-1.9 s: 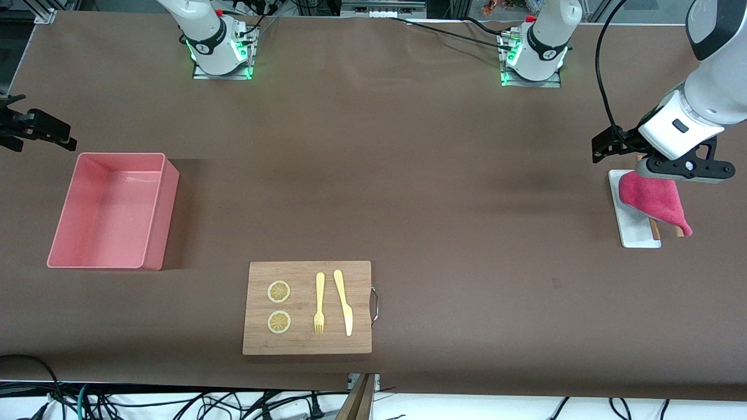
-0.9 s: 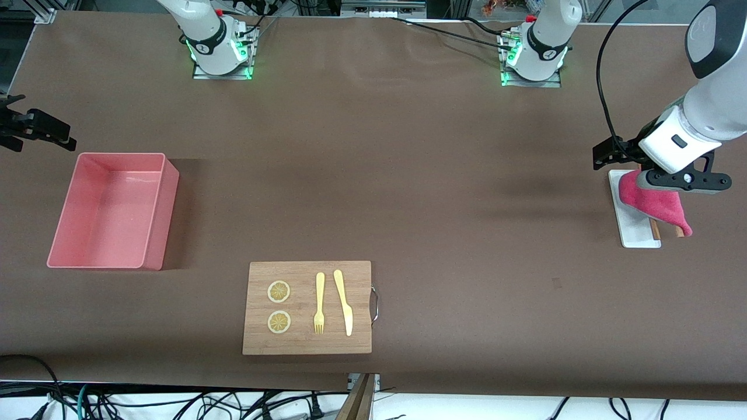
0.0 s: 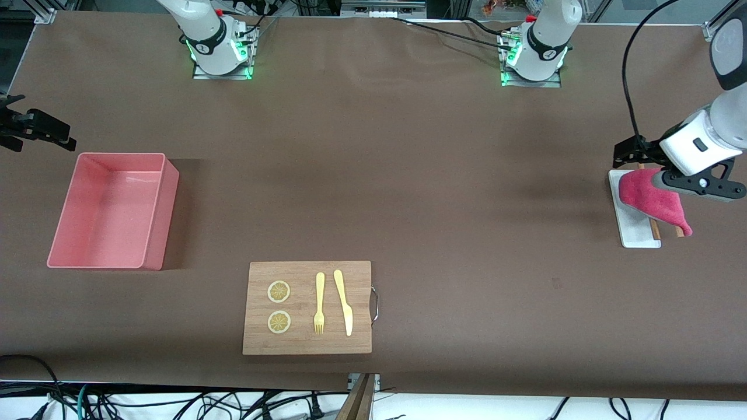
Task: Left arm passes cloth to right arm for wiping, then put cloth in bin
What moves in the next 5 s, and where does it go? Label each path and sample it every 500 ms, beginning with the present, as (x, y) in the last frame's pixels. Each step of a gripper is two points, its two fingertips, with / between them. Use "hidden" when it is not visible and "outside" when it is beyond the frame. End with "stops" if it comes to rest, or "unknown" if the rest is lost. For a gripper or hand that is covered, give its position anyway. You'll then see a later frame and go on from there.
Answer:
pink cloth: (655, 197) (655, 197) (655, 197) (655, 197) (655, 197) (655, 197) (655, 197) (656, 198) (658, 204) (623, 214) (523, 211)
robot's left gripper: (616, 163)/(660, 172) (661, 161)/(699, 181) (713, 180)/(733, 213) (737, 197)/outside (718, 204)/(716, 238) (694, 210)/(690, 242) (686, 217)/(683, 238) (685, 228)/(685, 230) (689, 215)/(689, 217) (658, 187)/(658, 189) (546, 175)/(548, 176)
robot's right gripper: (23, 147)/(72, 147) (23, 147)/(72, 147) (22, 150)/(71, 149) (25, 152)/(74, 152) (36, 159)/(83, 159) (47, 162)/(93, 161) (52, 165)/(97, 164) (85, 162)/(127, 169) (123, 157)/(157, 173) (176, 168)/(201, 191) (219, 177)/(240, 204)

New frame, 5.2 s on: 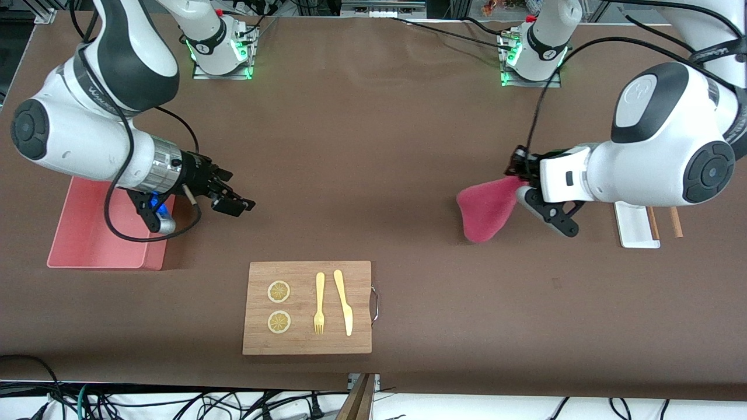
pink cloth: (487, 209) (423, 224) (340, 221) (342, 221) (344, 220) (340, 216) (342, 216) (343, 215) (341, 220) (333, 226) (322, 198)
robot's left gripper: (508, 170)/(509, 171) (421, 186)/(423, 187) (337, 186)/(339, 186) (329, 193)/(330, 193) (321, 187)/(321, 186) (316, 183)/(317, 183) (317, 184)/(318, 184) (320, 187)/(321, 186) (321, 191)/(328, 187) (359, 193)/(385, 175) (444, 176)/(480, 167)
robot's right gripper: (230, 179)/(251, 206) (262, 183)/(280, 212) (292, 187)/(308, 218) (301, 193)/(314, 224) (310, 202)/(319, 235) (317, 210)/(323, 244) (329, 209)/(335, 236) (330, 225)/(330, 227) (330, 226)/(330, 227) (332, 215)/(332, 215) (319, 182)/(319, 182)

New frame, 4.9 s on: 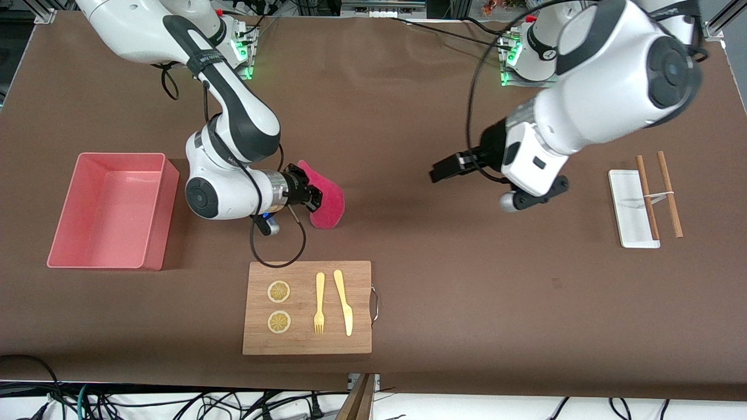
pink cloth: (323, 198) (310, 194) (282, 198) (242, 207) (242, 214) (267, 217) (307, 216) (330, 210) (294, 209) (237, 209) (176, 200)
robot's left gripper: (434, 176)/(470, 166) (516, 179)/(558, 183) (563, 186)/(606, 201) (606, 148)/(652, 162) (612, 144)/(658, 156) (608, 144)/(655, 157) (611, 144)/(657, 156) (607, 143)/(651, 156) stops
robot's right gripper: (321, 185)/(321, 185) (302, 173)/(303, 173) (261, 189)/(262, 190) (212, 200)/(213, 201) (203, 207)/(204, 207) (262, 207)/(262, 207) (313, 204)/(314, 205) (331, 197)/(331, 198) (276, 207)/(277, 208) (224, 213)/(224, 214) (150, 187)/(151, 187)

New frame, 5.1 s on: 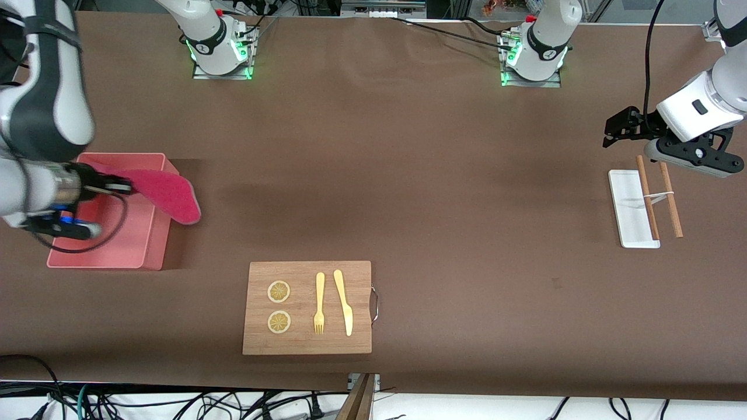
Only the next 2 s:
pink cloth: (162, 192) (114, 186) (127, 199) (130, 209) (127, 211)
robot's right gripper: (129, 181)/(130, 181) (74, 169)/(75, 169) (104, 189)/(104, 189) (115, 208)/(116, 208) (95, 209)/(115, 210)

